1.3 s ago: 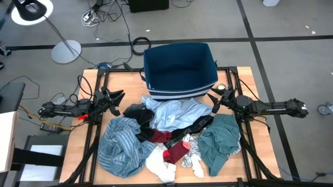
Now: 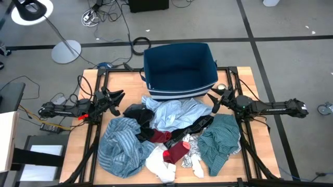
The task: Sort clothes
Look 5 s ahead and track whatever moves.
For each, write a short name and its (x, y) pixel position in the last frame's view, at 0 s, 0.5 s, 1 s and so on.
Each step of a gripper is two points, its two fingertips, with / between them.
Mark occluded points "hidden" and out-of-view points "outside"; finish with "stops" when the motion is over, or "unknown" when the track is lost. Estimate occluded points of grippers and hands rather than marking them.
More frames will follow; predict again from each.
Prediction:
robot's right gripper: (207, 93)/(211, 89) (207, 93)/(211, 89) (207, 93)/(211, 89) (207, 93)/(211, 88) (208, 92)/(212, 87) (209, 96)/(211, 90) (201, 106)/(202, 100) (186, 117)/(187, 109) (175, 122)/(174, 111) (175, 116)/(175, 115) (182, 103)/(182, 103)

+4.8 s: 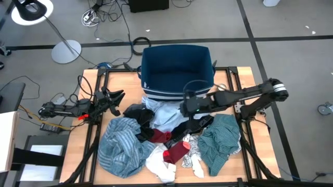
light blue shirt: (175, 113) (175, 107) (174, 102) (180, 90) (186, 77) (187, 78) (183, 92) stops
robot's left gripper: (124, 91)/(125, 94) (124, 91)/(125, 94) (129, 98)/(129, 101) (133, 102)/(134, 105) stops
robot's right gripper: (179, 110)/(179, 110) (182, 94)/(182, 94) (179, 72)/(179, 72) (174, 34)/(174, 34) outside (181, 25)/(181, 25) (185, 69)/(186, 67) (196, 65)/(199, 60) (216, 89)/(219, 83) (207, 114)/(210, 108) (187, 114)/(191, 106)

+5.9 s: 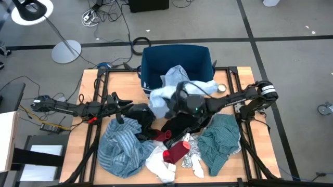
light blue shirt: (178, 92) (173, 73) (181, 73) (180, 78) stops
robot's left gripper: (133, 102)/(134, 105) (133, 102)/(134, 105) (133, 102)/(134, 105) (133, 102)/(134, 105) (133, 102)/(134, 105) (134, 103)/(135, 106) (142, 104)/(142, 106) (141, 99)/(143, 104) (148, 109)/(149, 114) (152, 113)/(152, 115) (155, 100)/(155, 101)
robot's right gripper: (159, 91)/(159, 91) (168, 32)/(168, 32) (172, 42)/(173, 42) (180, 70)/(182, 67) (188, 72)/(191, 66) (203, 73)/(207, 67) (212, 86)/(216, 81) (212, 89)/(215, 84) (221, 86)/(223, 81) (222, 91)/(223, 85) (221, 96)/(221, 90)

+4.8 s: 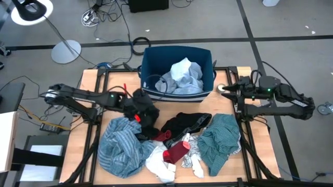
black underwear: (144, 124) (144, 123) (144, 123) (145, 123) (153, 115) (168, 90) (161, 75) (161, 79) (161, 83) (163, 85) (164, 86)
robot's left gripper: (154, 107)/(154, 107) (155, 103)/(155, 104) (154, 107)/(155, 112) (152, 114)/(153, 116) (164, 107)/(164, 107) (161, 53)/(161, 53) (157, 40)/(157, 41) (168, 65)/(169, 65) (166, 67)/(169, 71) (159, 70)/(162, 75) (148, 88)/(150, 94)

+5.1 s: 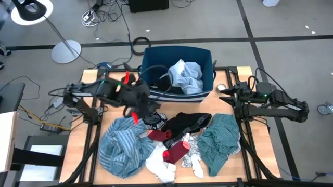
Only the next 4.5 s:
gray underwear with lettered waistband: (147, 114) (147, 114) (147, 114) (151, 114) (160, 100) (167, 84) (170, 72) (170, 75) (167, 76) (164, 76)
robot's left gripper: (144, 90)/(147, 96) (135, 102)/(138, 106) (134, 105)/(136, 108) (145, 113)/(145, 113) (158, 90)/(158, 91) (172, 48)/(172, 48) (170, 56)/(170, 57) (169, 65)/(170, 67) (160, 67)/(162, 70) (157, 93)/(158, 97)

